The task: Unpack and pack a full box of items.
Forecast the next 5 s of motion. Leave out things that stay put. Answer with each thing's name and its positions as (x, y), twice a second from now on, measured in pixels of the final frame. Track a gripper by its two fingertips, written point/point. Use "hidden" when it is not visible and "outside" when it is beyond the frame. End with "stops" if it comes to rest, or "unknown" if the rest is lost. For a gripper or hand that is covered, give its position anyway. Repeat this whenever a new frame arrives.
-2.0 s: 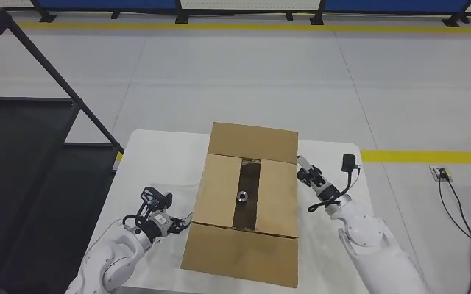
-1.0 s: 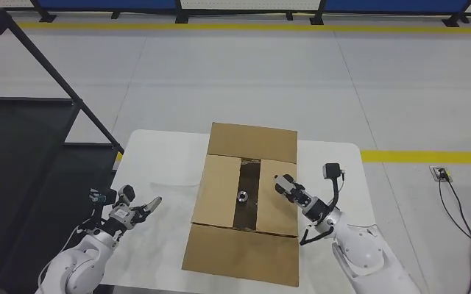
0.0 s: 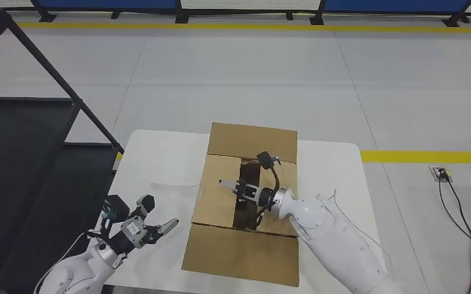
robot's left gripper: (149, 196)/(178, 222) (172, 199)/(200, 233) (176, 193)/(207, 221) (165, 188)/(196, 210) (144, 185)/(175, 204) (136, 185)/(167, 201) (123, 187)/(151, 200) (128, 194)/(160, 204) (148, 177)/(182, 188) (137, 177)/(172, 182) (135, 183)/(169, 186)
robot's right gripper: (220, 181)/(235, 187) (211, 175)/(221, 178) (195, 178)/(205, 177) (196, 185)/(201, 181) (218, 181)/(217, 175) (227, 181)/(227, 176) (207, 184)/(215, 182) (193, 183)/(204, 180) (201, 185)/(210, 181) (200, 188)/(210, 183) (197, 188)/(208, 182)

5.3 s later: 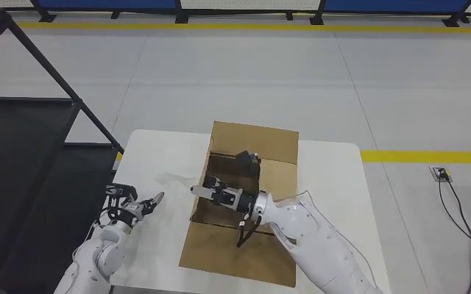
robot's left gripper: (130, 189)/(164, 193) (135, 197)/(166, 225) (135, 185)/(169, 202) (126, 188)/(159, 198) (129, 191)/(162, 199) (129, 192)/(162, 198) (122, 176)/(157, 193) (180, 178)/(212, 208) (180, 178)/(212, 208) (225, 185)/(244, 197) (246, 200)/(272, 204)
robot's right gripper: (193, 190)/(205, 184) (169, 182)/(187, 177) (160, 178)/(181, 174) (182, 177)/(193, 166) (229, 180)/(229, 167) (246, 186)/(243, 171) (271, 202)/(264, 180) (315, 242)/(306, 206) (315, 242)/(306, 205) (346, 244)/(336, 206) (375, 237)/(359, 203)

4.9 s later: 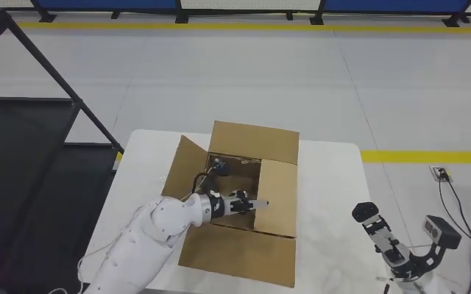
robot's left gripper: (242, 198)/(268, 203) (258, 202)/(285, 207) (275, 200)/(302, 211) (298, 198)/(331, 217) (306, 197)/(342, 217) (313, 196)/(349, 212) (282, 161)/(317, 176) (185, 171)/(207, 186) (148, 190)/(158, 207) (143, 185)/(155, 196) (142, 183)/(150, 190)
robot's right gripper: (375, 238)/(359, 204) (378, 234)/(360, 200) (389, 229)/(369, 198) (436, 225)/(406, 198) (445, 221)/(414, 198) (451, 215)/(417, 192) (427, 208)/(396, 178) (292, 236)/(301, 191) (242, 234)/(265, 195) (242, 230)/(271, 192) (243, 220)/(271, 190)

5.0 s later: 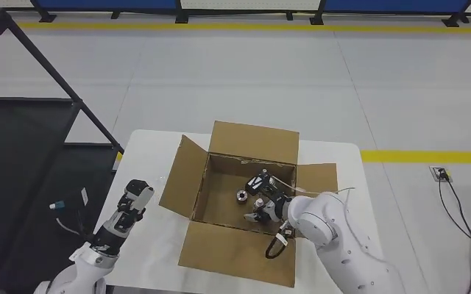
small white bottle: (258, 207) (258, 207) (284, 198) (350, 183) (357, 195) (350, 199) (348, 201) (348, 201) hidden hidden hidden
robot's left gripper: (142, 183)/(150, 190) (139, 182)/(144, 186) (141, 180)/(145, 183) (148, 179)/(153, 184) (148, 179)/(153, 184) (148, 179)/(153, 184) (148, 179)/(153, 184) (148, 179)/(153, 184) (138, 182)/(140, 186) (134, 184)/(134, 187) (134, 184)/(134, 187)
robot's right gripper: (243, 220)/(271, 190) (244, 216)/(263, 197) (259, 191)/(265, 186) (347, 179)/(357, 178) (354, 191)/(362, 191) (343, 198)/(354, 196) (335, 195)/(373, 190) (334, 198)/(373, 182) (260, 211)/(292, 177) (246, 195)/(276, 172) (249, 196)/(281, 175)

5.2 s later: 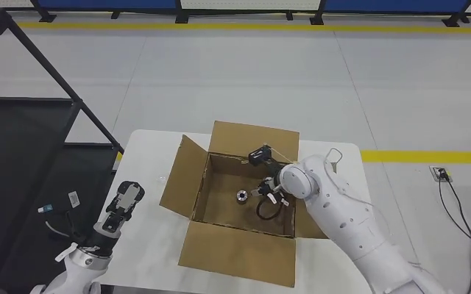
blue spray can: (268, 186) (266, 184) (264, 182) (306, 201) (348, 220) (354, 225) (352, 227) hidden hidden (352, 228) (352, 228)
robot's left gripper: (134, 184)/(134, 187) (134, 184)/(134, 187) (134, 184)/(134, 187) (134, 184)/(134, 187) (134, 184)/(134, 187) (134, 184)/(134, 187) (134, 184)/(134, 187) (134, 184)/(134, 187) (133, 184)/(133, 187) (120, 186)/(115, 189) (120, 186)/(115, 189)
robot's right gripper: (250, 195)/(281, 176) (254, 192)/(272, 181) (257, 184)/(265, 178) (334, 192)/(346, 190) (357, 223)/(367, 222) (352, 226)/(362, 225) (343, 226)/(362, 225) (350, 208)/(387, 210) (275, 208)/(316, 179) (219, 206)/(248, 178) (222, 205)/(250, 184)

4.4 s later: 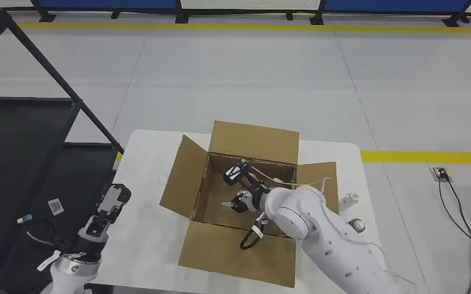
metal collet: (242, 197) (242, 197) (242, 197) (242, 197) (242, 197) (240, 193) (219, 182) (209, 178) (250, 184) (321, 197) (338, 232)
robot's right gripper: (220, 208)/(250, 178) (221, 204)/(250, 181) (231, 198)/(238, 193) (234, 192)/(240, 188) (231, 203)/(253, 187) (235, 196)/(241, 192) (212, 187)/(218, 182) (200, 186)/(206, 180) (225, 180)/(231, 174) (315, 195)/(324, 191) (344, 239)/(352, 237)

